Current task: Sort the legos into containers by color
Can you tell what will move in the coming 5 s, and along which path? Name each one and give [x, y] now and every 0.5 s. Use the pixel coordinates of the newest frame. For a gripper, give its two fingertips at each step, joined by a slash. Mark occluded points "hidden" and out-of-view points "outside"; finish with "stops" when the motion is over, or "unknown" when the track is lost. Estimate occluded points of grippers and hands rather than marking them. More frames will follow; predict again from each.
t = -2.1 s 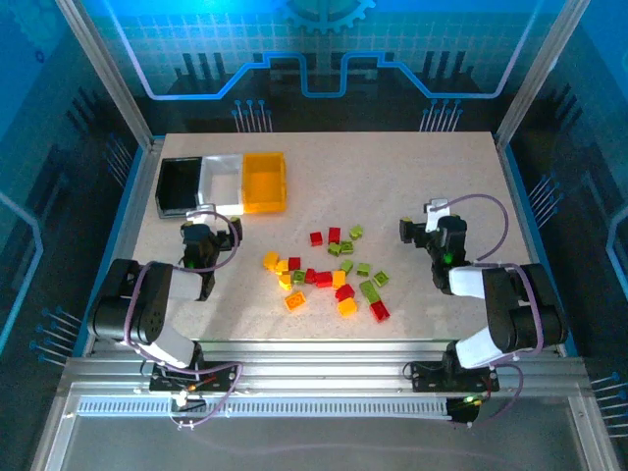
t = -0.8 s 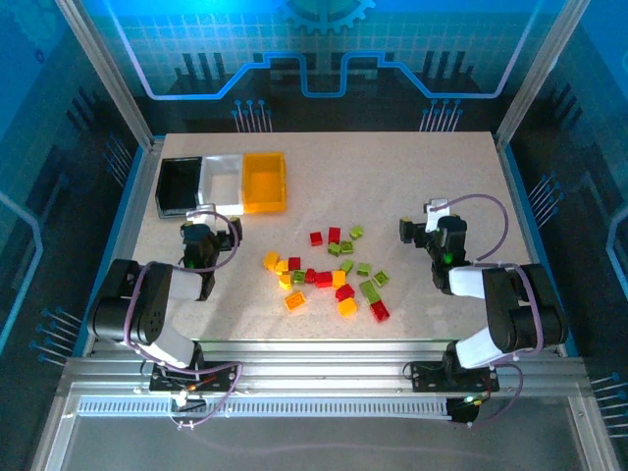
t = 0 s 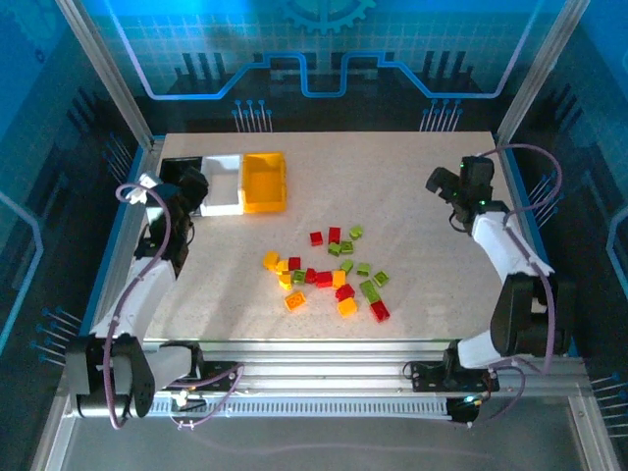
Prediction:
black bin: [179, 186] [179, 186] [179, 186] [207, 193] [236, 199] [265, 205] [267, 214] stops
white bin: [221, 184] [221, 184] [221, 184] [250, 191] [280, 197] [309, 203] [312, 212] stops
yellow bin: [264, 183] [264, 183] [264, 183] [294, 188] [323, 194] [353, 200] [356, 209] stops
small red lego brick: [316, 238] [316, 238] [316, 238] [316, 239] [317, 240] [317, 241] [318, 249] stops
red lego brick: [334, 235] [334, 235] [334, 235] [335, 237] [336, 238] [337, 239] [338, 250] [339, 257] stops
small green lego brick: [356, 232] [356, 232] [356, 232] [357, 233] [358, 234] [358, 235] [361, 247] [363, 254] stops
small green lego brick: [346, 247] [346, 247] [346, 247] [347, 247] [348, 247] [348, 247] [351, 256] [352, 261] stops
small green lego brick: [335, 249] [335, 249] [335, 249] [335, 251] [335, 252] [335, 253] [333, 262] [333, 268] stops
robot's left gripper: [171, 201]/[192, 175] [223, 188]/[249, 177] [231, 184]/[252, 180] [250, 183]/[256, 182] [301, 185]/[308, 185] [327, 203]/[333, 202] [326, 217]/[343, 215] [292, 209]/[328, 203] [254, 242]/[291, 237] [238, 255]/[275, 248] [237, 259]/[273, 252]
robot's right gripper: [438, 179]/[468, 197] [403, 196]/[431, 211] [403, 194]/[432, 208] [407, 195]/[437, 209] [410, 193]/[441, 208] [412, 200]/[443, 215] [406, 212]/[432, 224] [376, 210]/[396, 214] [374, 215]/[383, 216] [380, 218]/[384, 218] [374, 212]/[385, 212]

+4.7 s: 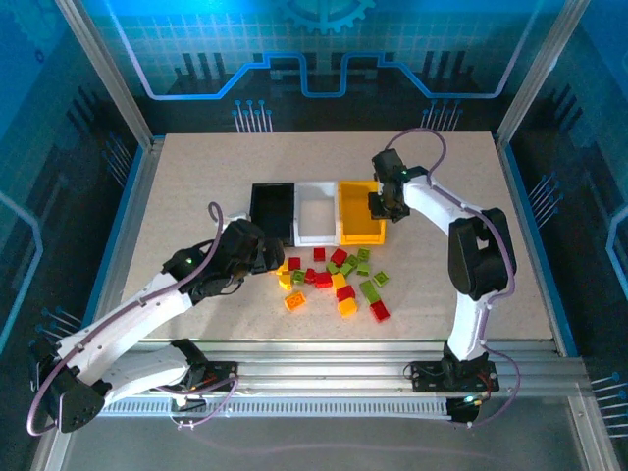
small green lego brick: [381, 279] [381, 279] [381, 279] [381, 279] [383, 279] hidden [358, 202] hidden hidden [358, 202] [358, 202]
robot's left gripper: [238, 256]/[274, 249] [236, 259]/[272, 251] [231, 267]/[266, 257] [235, 273]/[269, 262] [236, 273]/[270, 263] [234, 274]/[268, 264] [233, 277]/[267, 265] [239, 279]/[271, 270] [250, 263]/[279, 260] [253, 258]/[277, 256] [256, 259]/[274, 258]
robot's right gripper: [379, 214]/[383, 214] [371, 211]/[391, 211] [384, 263]/[408, 272] [377, 271]/[398, 283] [378, 276]/[392, 285] [369, 227]/[380, 231] [357, 201]/[376, 204] [356, 196]/[378, 200] [362, 215]/[384, 219] [368, 212]/[390, 217] [370, 210]/[392, 215]

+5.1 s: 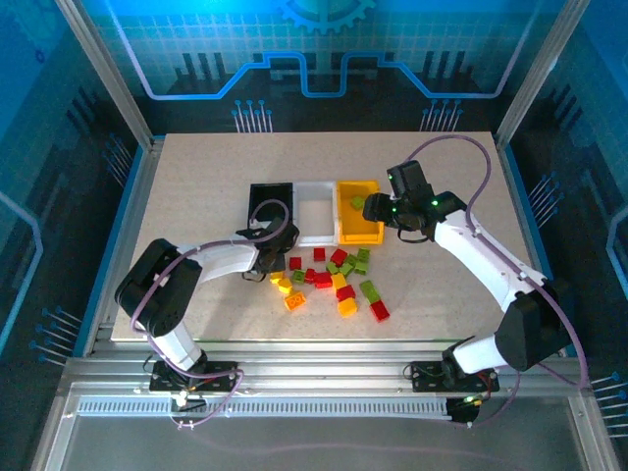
long red lego brick: [380, 311] [380, 311] [380, 311] [380, 311] [380, 311] [381, 311] hidden [318, 214] stops
long green lego brick: [370, 291] [370, 291] [370, 291] [370, 291] [370, 291] [370, 291] [370, 291] [370, 291] [370, 291] [370, 291] [371, 274]
robot's left gripper: [257, 262]/[271, 261] [254, 249]/[265, 248] [262, 206]/[273, 204] [253, 204]/[283, 196] [259, 218]/[294, 211] [236, 266]/[269, 254] [228, 277]/[261, 264] [225, 285]/[258, 272] [225, 287]/[258, 274] [228, 295]/[259, 281] [228, 296]/[260, 281]
robot's right gripper: [370, 210]/[392, 215] [371, 210]/[392, 215] [374, 216]/[395, 222] [384, 264]/[408, 268] [376, 313]/[400, 310] [374, 313]/[389, 310] [352, 258]/[364, 256] [309, 214]/[323, 213] [316, 213]/[339, 211] [363, 286]/[387, 283] [361, 288]/[379, 284]

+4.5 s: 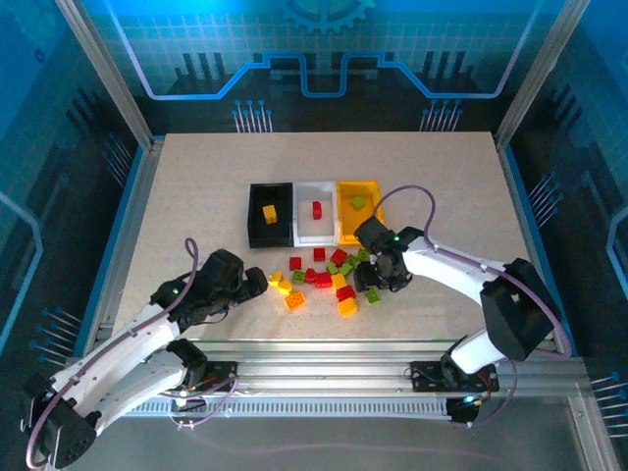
long green lego brick: [370, 291] [371, 274] [372, 256] [372, 231] [368, 212] [367, 214] hidden hidden hidden hidden hidden
robot's left gripper: [228, 295]/[259, 281] [228, 296]/[260, 281] [229, 296]/[261, 281] [231, 295]/[263, 280] [234, 290]/[266, 278] [262, 292]/[295, 289] [280, 297]/[308, 304] [286, 298]/[302, 303] [279, 280]/[297, 282] [262, 212]/[279, 208] [261, 208]/[286, 203]
robot's right gripper: [363, 285]/[387, 283] [361, 288]/[380, 284] [372, 289]/[382, 288] [364, 219]/[375, 218] [357, 199]/[375, 200] [358, 205]/[379, 207] [364, 217]/[386, 220] [367, 216]/[389, 219] [368, 217]/[390, 221] [371, 224]/[394, 228] [369, 246]/[394, 248]

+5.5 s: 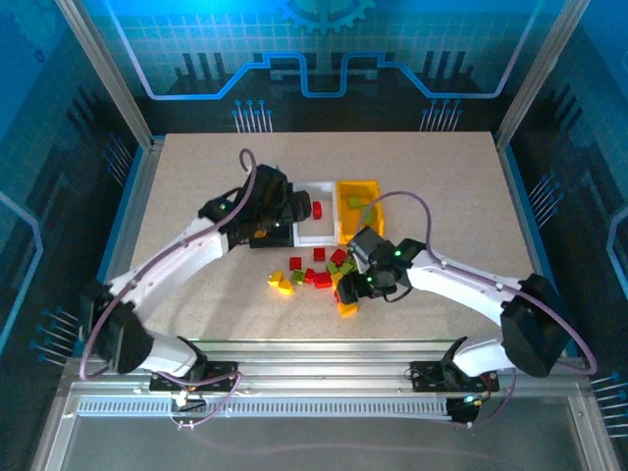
yellow lego brick: [346, 307] hidden hidden hidden hidden [280, 204] stops
red lego brick: [343, 293] [343, 292] hidden [343, 292] [343, 292] [343, 292] [343, 292] hidden hidden [315, 228] [315, 228]
robot's left gripper: [266, 210]/[301, 203] [233, 266]/[267, 256] [223, 281]/[257, 269] [218, 292]/[251, 278] [218, 294]/[251, 280] [223, 293]/[255, 279] [226, 292]/[258, 278] [226, 293]/[258, 279] [227, 294]/[259, 280] [229, 295]/[261, 282] [244, 296]/[275, 288]
robot's right gripper: [346, 295]/[371, 289] [341, 315]/[362, 306] [336, 304]/[349, 298] [266, 230]/[279, 225] [254, 221]/[277, 213] [319, 261]/[345, 254] [335, 292]/[359, 285] [340, 295]/[353, 290] [313, 238]/[327, 235] [303, 210]/[323, 208] [313, 212]/[336, 210]

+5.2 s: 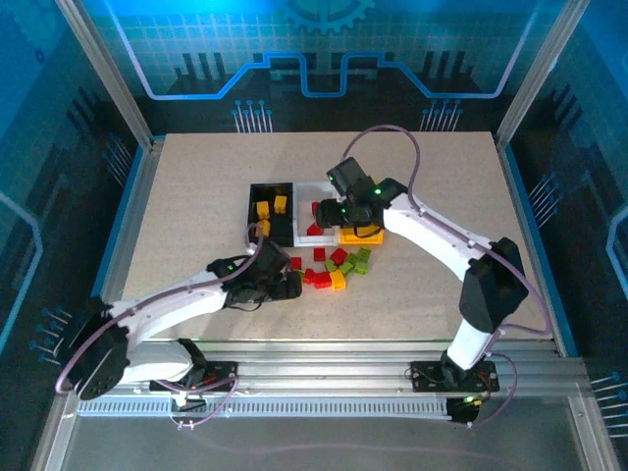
robot's left gripper: [260, 289]/[293, 286] [268, 288]/[292, 287] [270, 286]/[288, 286] [268, 283]/[282, 282] [262, 216]/[275, 213] [259, 208]/[288, 202] [255, 268]/[283, 264] [261, 277]/[282, 274] [265, 269]/[277, 268] [268, 211]/[281, 208] [262, 200]/[296, 192]
robot's right gripper: [323, 218]/[346, 217] [337, 222]/[360, 222] [338, 223]/[361, 223] [340, 223]/[363, 223] [342, 228]/[365, 229] [346, 224]/[370, 225] [350, 230]/[373, 232] [350, 230]/[373, 232] [350, 230]/[373, 232] [351, 231]/[374, 233] [352, 245]/[375, 246]

